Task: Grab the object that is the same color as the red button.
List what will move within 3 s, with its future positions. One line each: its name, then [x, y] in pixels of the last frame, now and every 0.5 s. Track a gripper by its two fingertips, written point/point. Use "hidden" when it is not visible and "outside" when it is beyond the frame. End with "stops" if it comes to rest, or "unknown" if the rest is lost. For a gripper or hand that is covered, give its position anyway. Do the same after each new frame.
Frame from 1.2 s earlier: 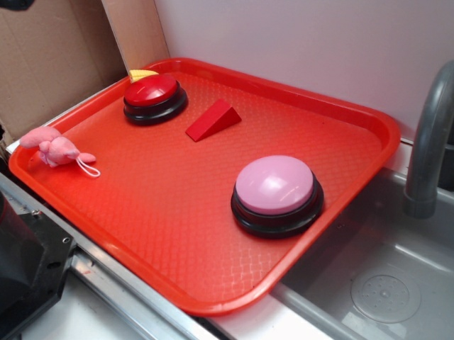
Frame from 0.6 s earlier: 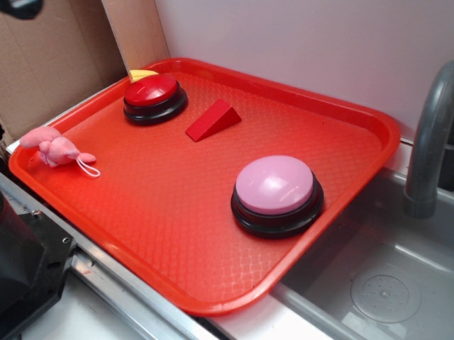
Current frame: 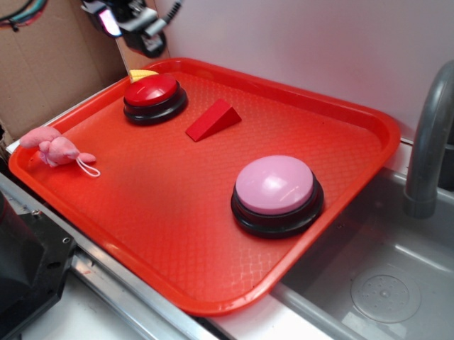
red wedge block: [214, 120] [214, 120] [214, 120] [214, 120] [205, 113] [184, 99] [122, 69]
robot's right gripper: [125, 38]/[155, 53] [183, 75]/[216, 91] [197, 93]/[228, 113] [208, 113]/[237, 133] [208, 118]/[232, 131] [185, 92]/[212, 99] [122, 74]/[155, 81]

